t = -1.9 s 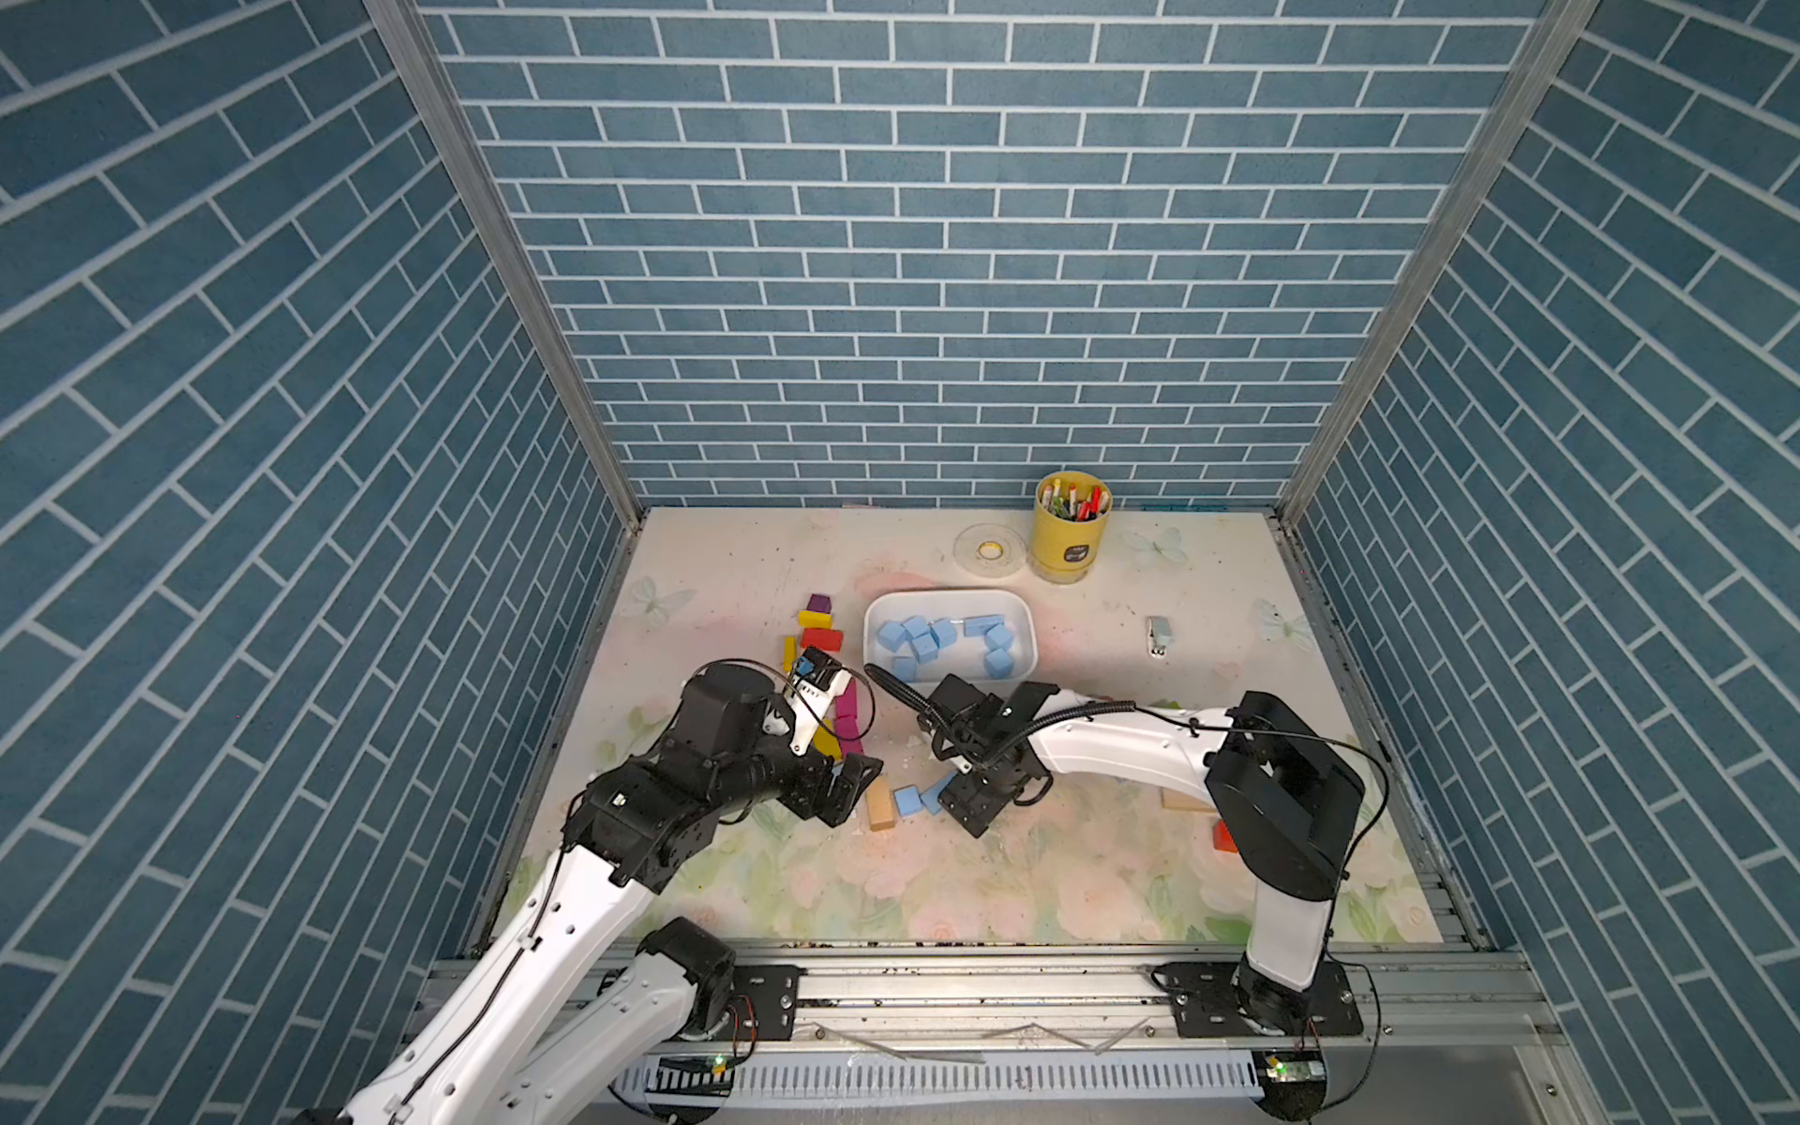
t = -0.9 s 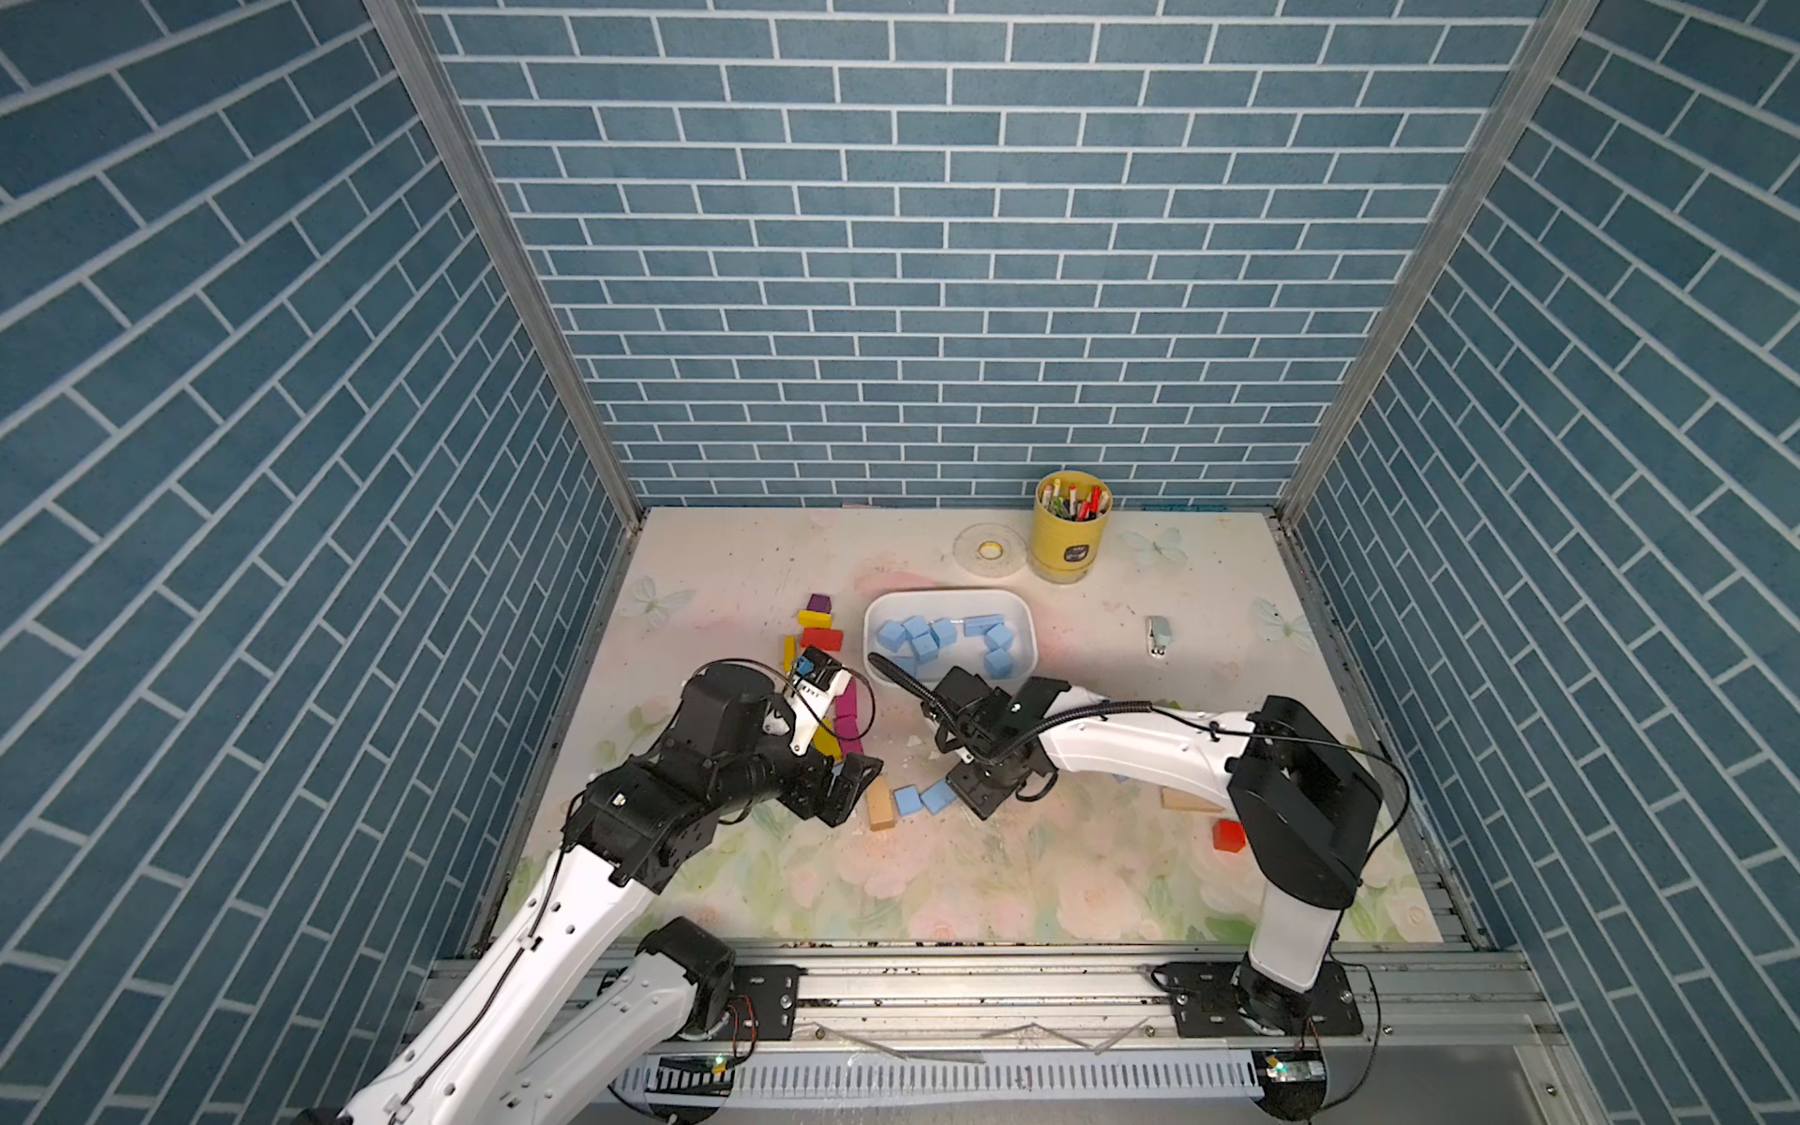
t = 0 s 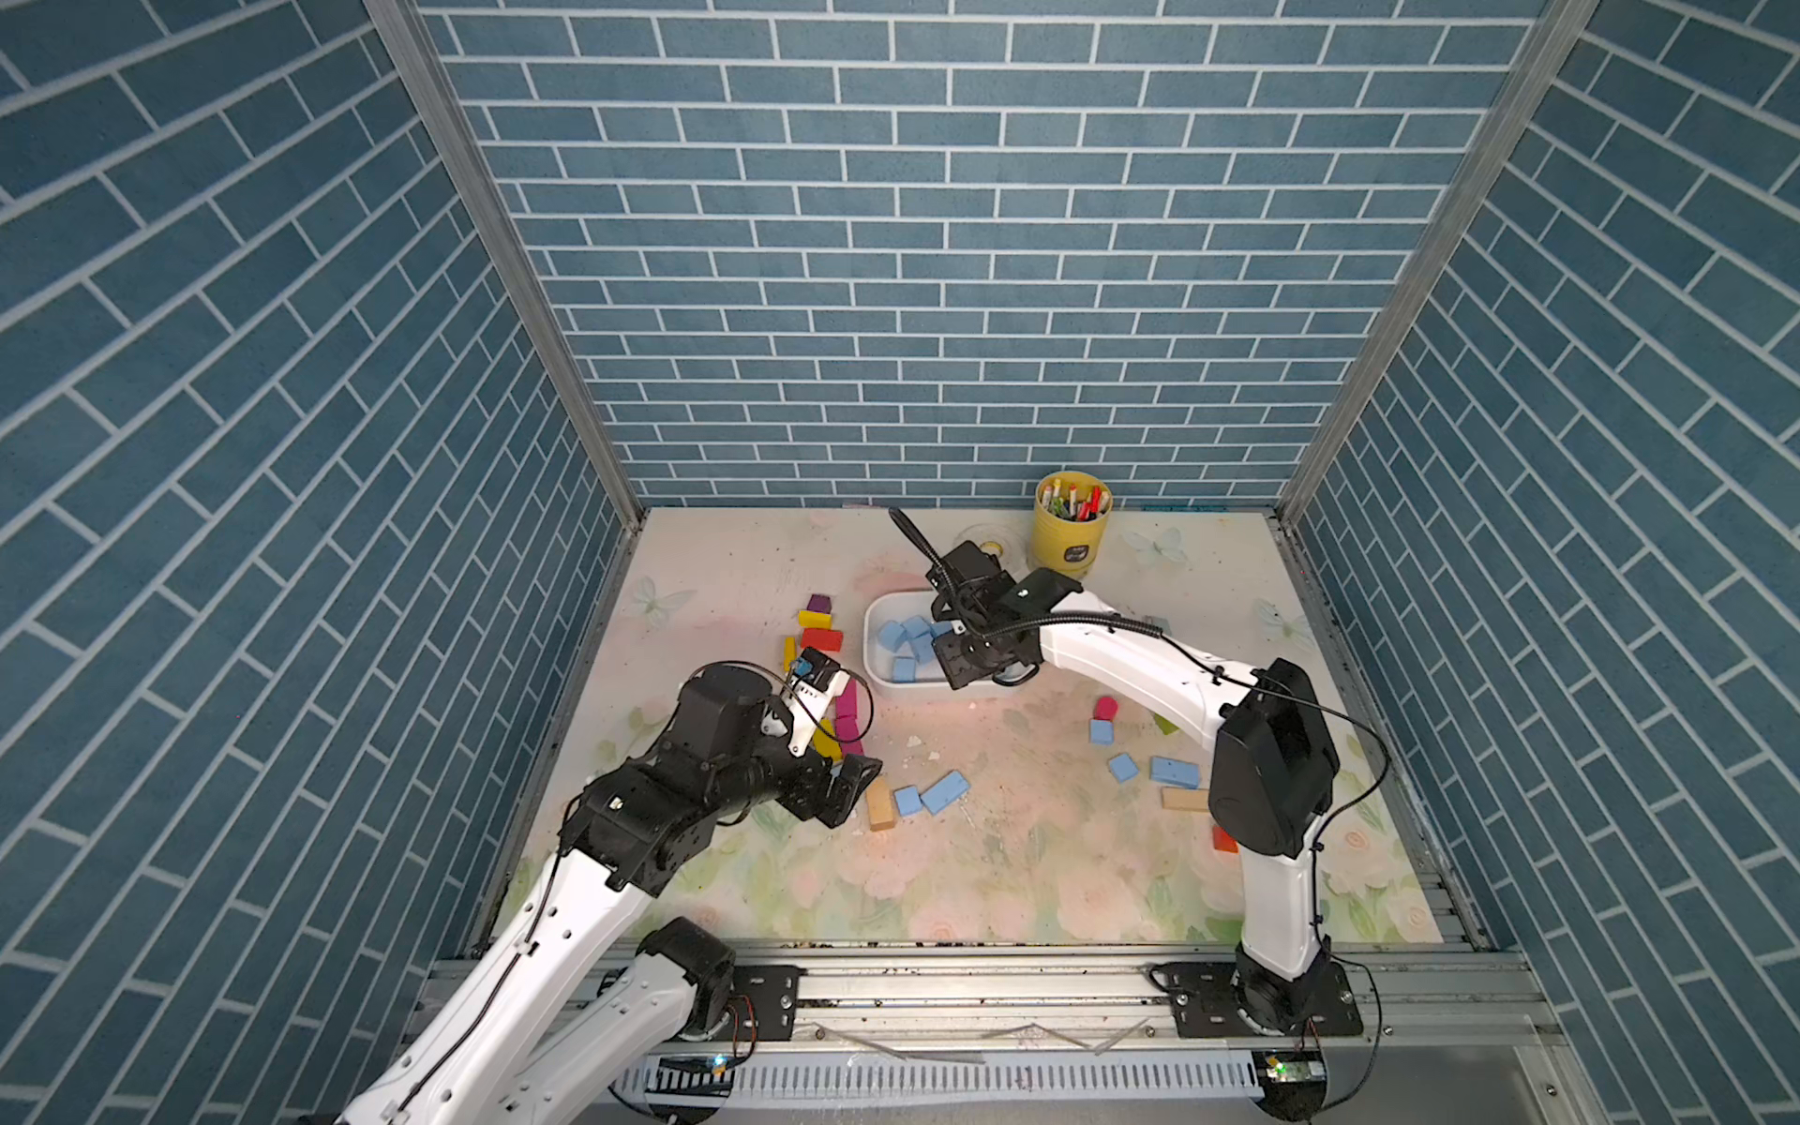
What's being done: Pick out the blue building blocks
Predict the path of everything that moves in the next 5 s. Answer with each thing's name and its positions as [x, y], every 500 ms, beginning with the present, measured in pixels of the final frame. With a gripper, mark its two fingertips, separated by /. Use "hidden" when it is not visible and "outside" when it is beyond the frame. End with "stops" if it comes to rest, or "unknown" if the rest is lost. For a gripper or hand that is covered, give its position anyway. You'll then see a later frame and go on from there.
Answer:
robot's right gripper: [947, 666]/[985, 649] [952, 651]/[989, 638] [947, 661]/[984, 649] [938, 663]/[992, 647] [967, 664]/[1030, 645] [961, 748]/[1021, 714] [942, 785]/[999, 743] [922, 806]/[974, 762] [927, 815]/[970, 776] stops

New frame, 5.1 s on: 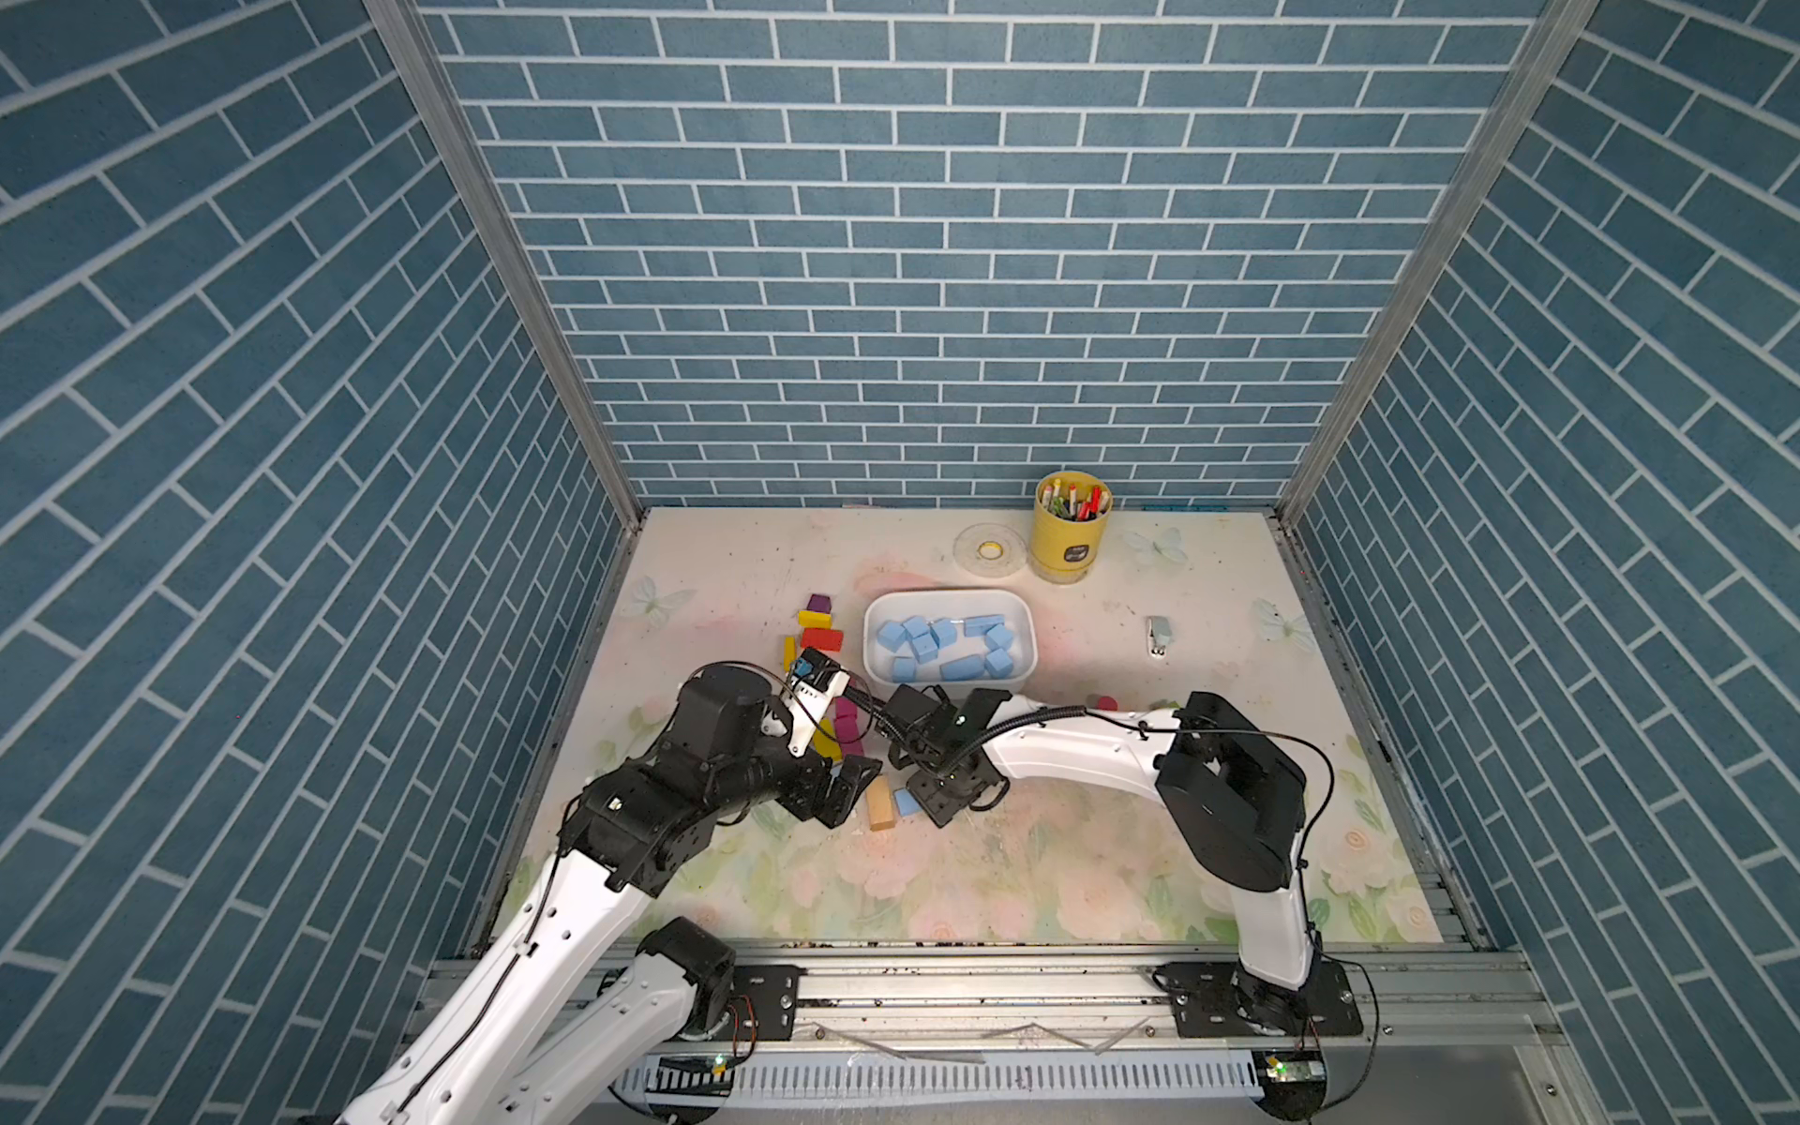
robot's right gripper: [931, 806]/[964, 777] [943, 761]/[980, 737] [950, 660]/[990, 644] [939, 650]/[977, 637] [943, 652]/[980, 641] [932, 651]/[990, 635] [992, 643]/[1061, 626] [1097, 704]/[1173, 703] [1149, 737]/[1226, 751] [1153, 755]/[1224, 771] [1148, 762]/[1205, 776]

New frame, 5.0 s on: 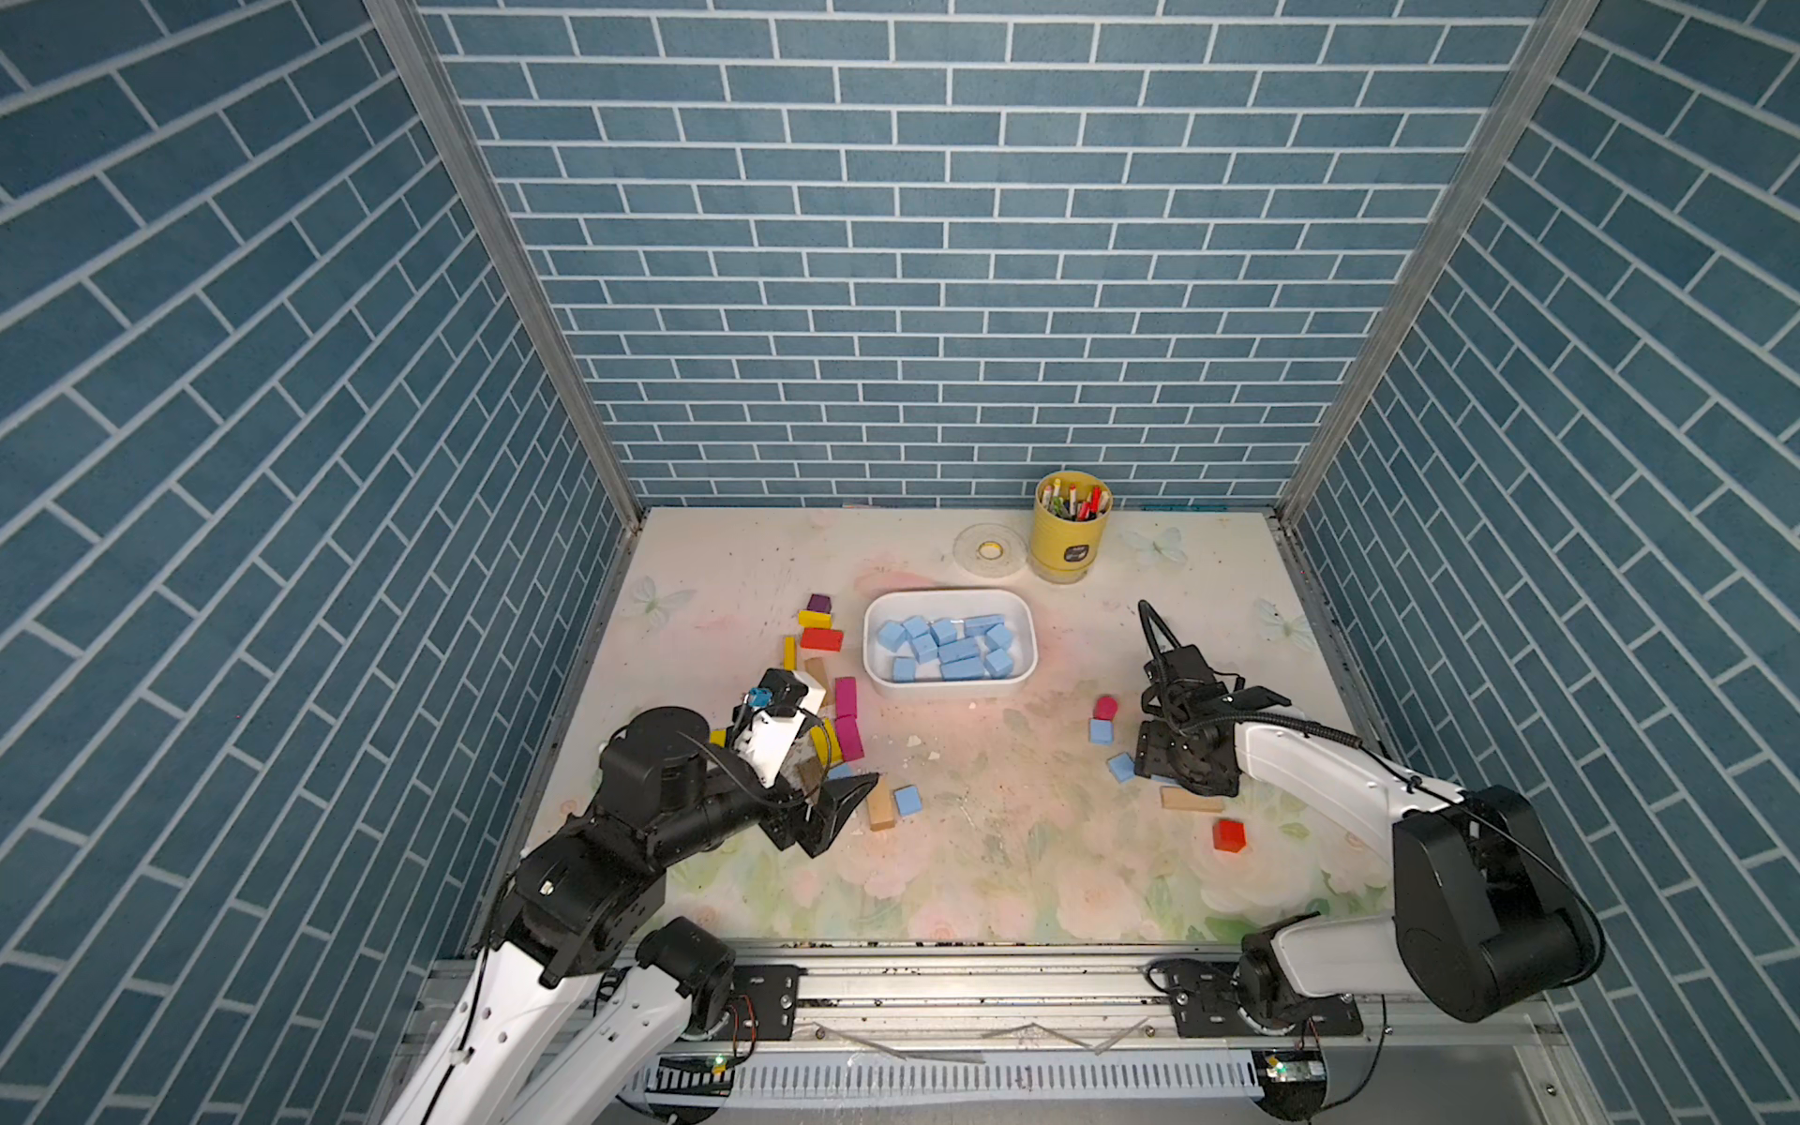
long light blue block: [1176, 771] hidden hidden hidden hidden hidden hidden hidden hidden [965, 658] [965, 658]
robot's right gripper: [1148, 762]/[1205, 776] [1150, 767]/[1199, 780] [1152, 766]/[1195, 778] [1144, 747]/[1187, 761] [1115, 723]/[1155, 738] [1042, 692]/[1080, 700] [970, 658]/[1009, 660] [954, 658]/[992, 659] [947, 662]/[992, 662] [939, 661]/[1000, 661] [977, 680]/[1038, 666]

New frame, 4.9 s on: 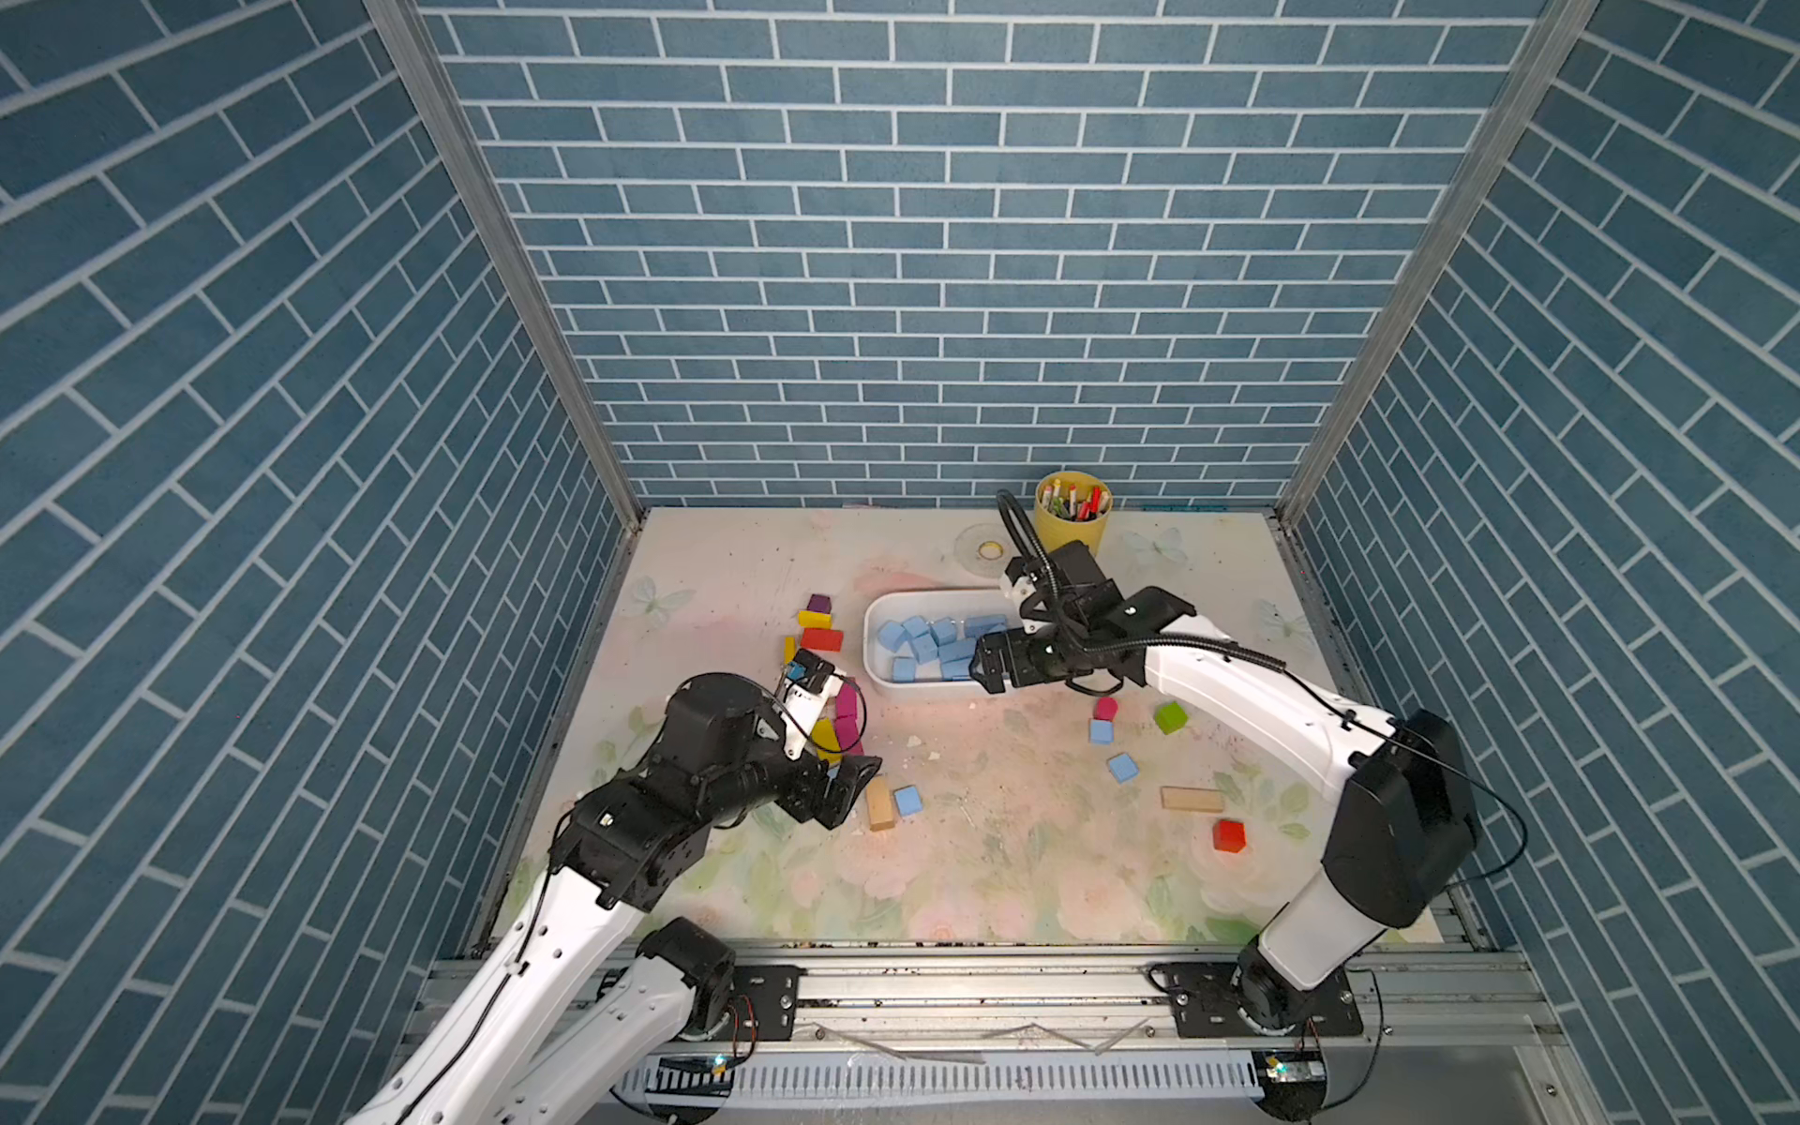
robot's left gripper: [816, 719]/[878, 763] [776, 737]/[851, 730] [798, 769]/[868, 746] [828, 763]/[893, 737] [830, 780]/[892, 750] [829, 779]/[890, 748] [822, 782]/[880, 751] [826, 775]/[882, 748] [831, 777]/[878, 755] [835, 778]/[869, 763] [840, 780]/[861, 771]
robot's right gripper: [970, 672]/[1032, 661] [1008, 722]/[1064, 694] stops

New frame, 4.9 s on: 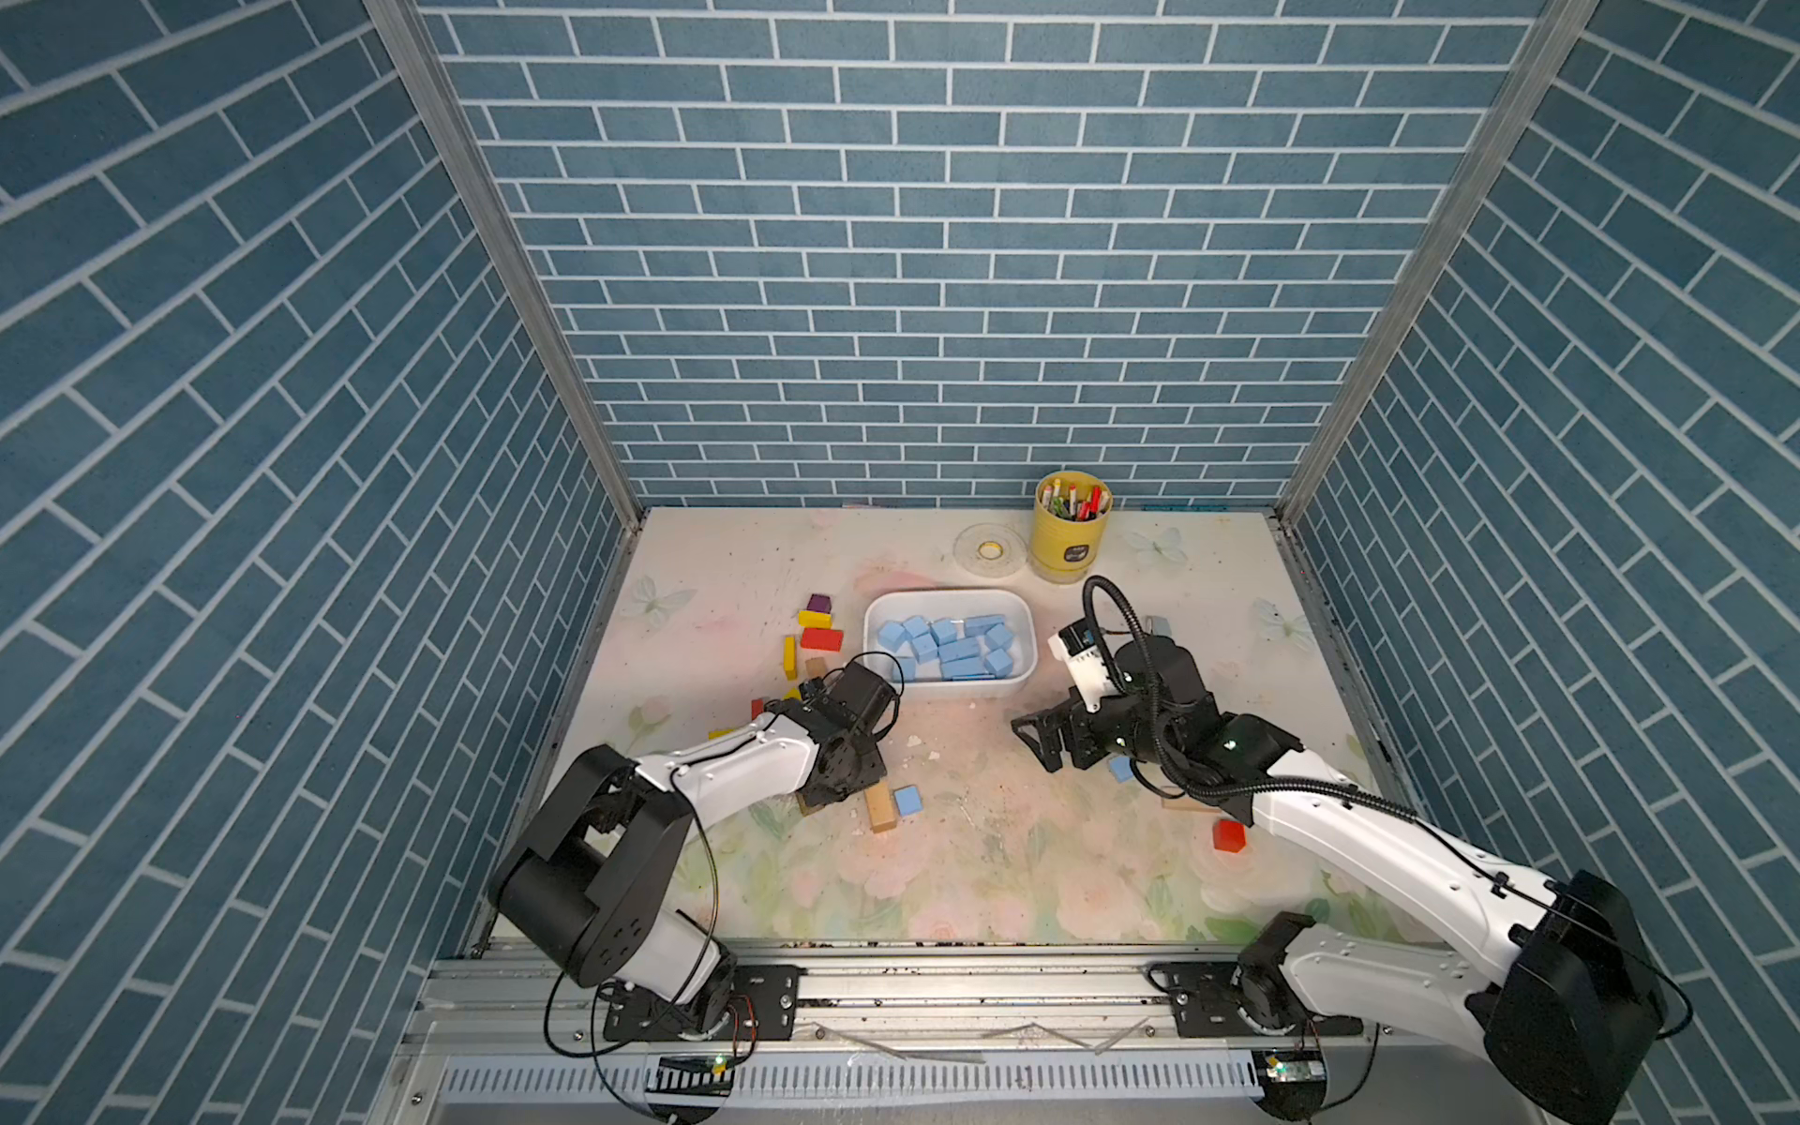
robot's left gripper: [840, 781]/[861, 771] [838, 740]/[860, 731] [892, 645]/[914, 639] [920, 661]/[940, 656] [917, 662]/[945, 654] [909, 664]/[954, 653] [899, 739]/[958, 723] [902, 766]/[961, 744] [895, 786]/[952, 765] [885, 796]/[928, 781] [892, 804]/[919, 796]
robot's right gripper: [1013, 726]/[1067, 696] [1015, 727]/[1069, 696] [1022, 721]/[1080, 692] [1033, 710]/[1095, 683] [1034, 708]/[1096, 682] [1034, 709]/[1096, 682] [1036, 706]/[1098, 679] stops

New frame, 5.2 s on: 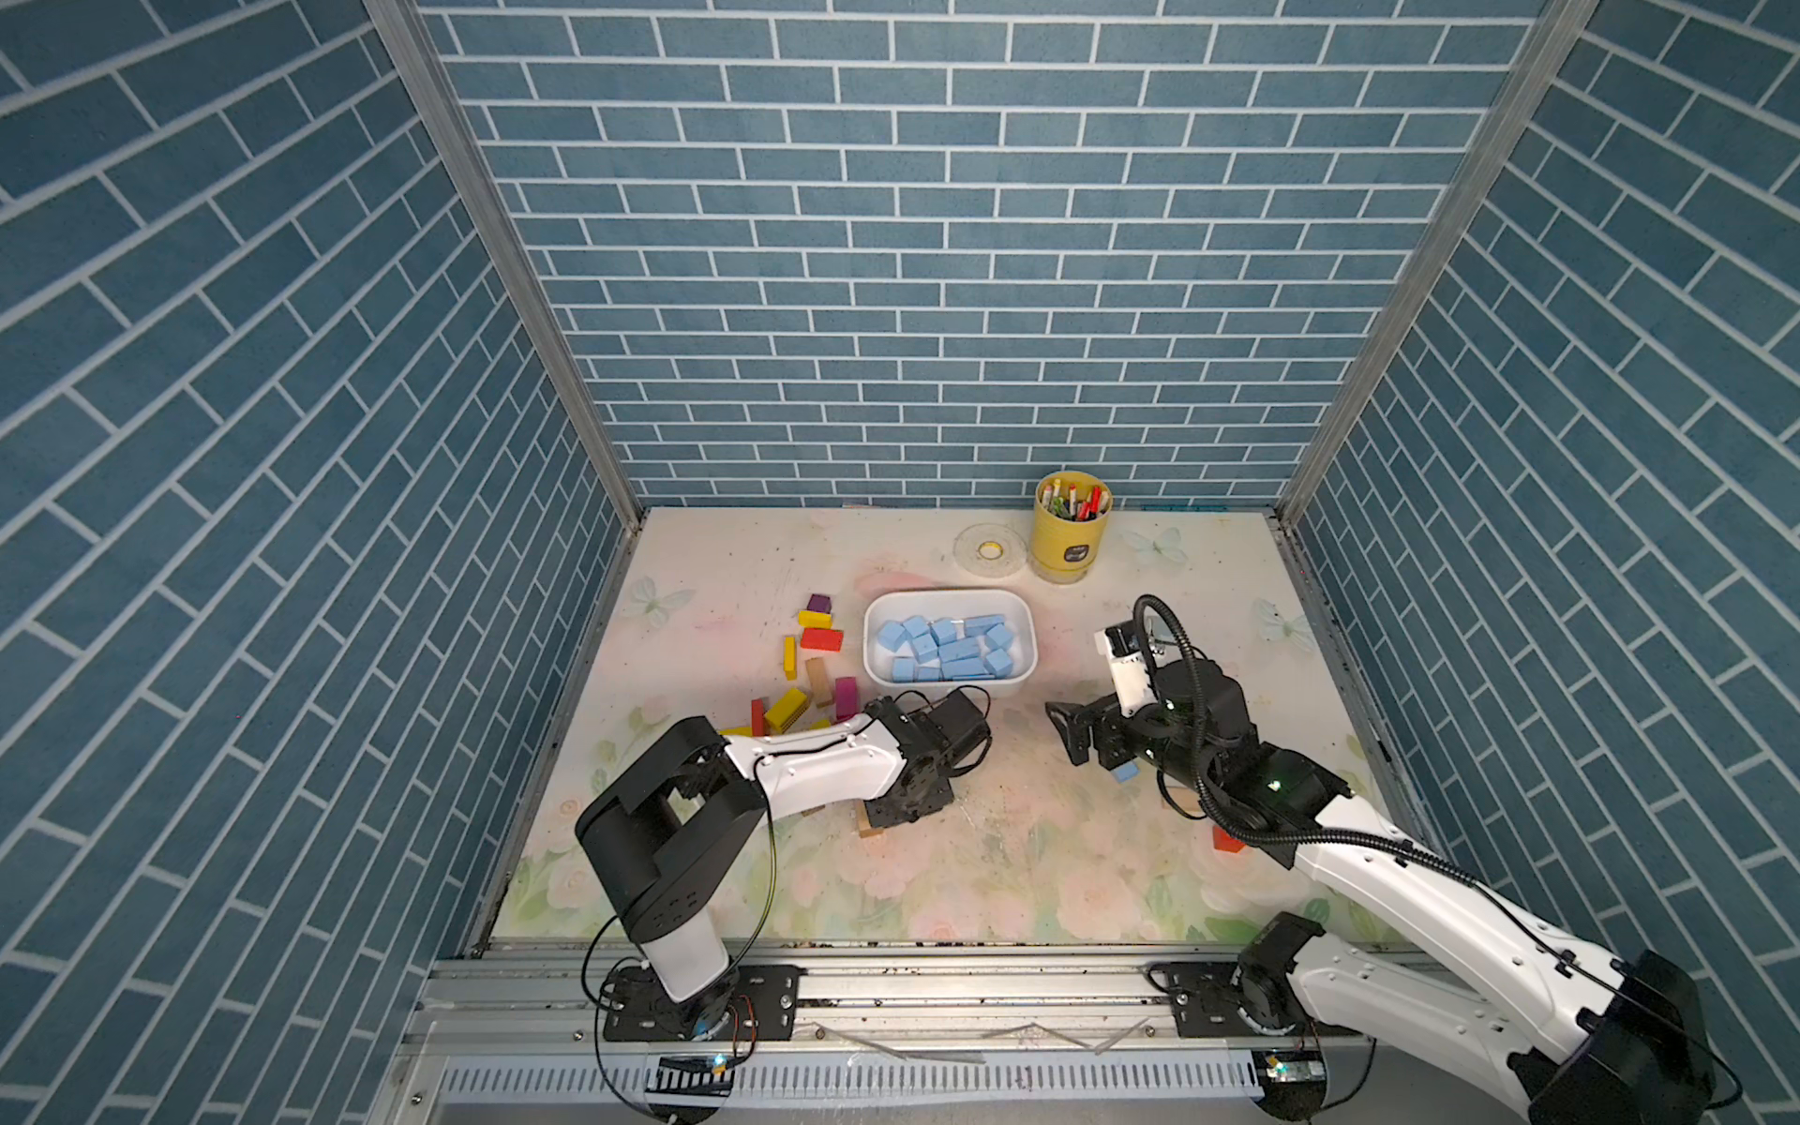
robot's left gripper: [895, 805]/[917, 798] [907, 773]/[928, 767] [921, 670]/[942, 665] [931, 659]/[951, 655] [939, 661]/[959, 657] [928, 659]/[968, 653] [858, 667]/[924, 663] [857, 689]/[928, 711] [888, 711]/[938, 769] [893, 717]/[937, 784] [891, 716]/[936, 784]
robot's right gripper: [1047, 707]/[1110, 680] [1047, 707]/[1110, 680] [1035, 720]/[1093, 690] [1027, 731]/[1081, 697] [1030, 728]/[1085, 695] [1033, 725]/[1089, 693] [1036, 722]/[1095, 692] [1063, 726]/[1130, 706] [1101, 735]/[1171, 736] [1094, 724]/[1149, 729] [1087, 722]/[1127, 726]

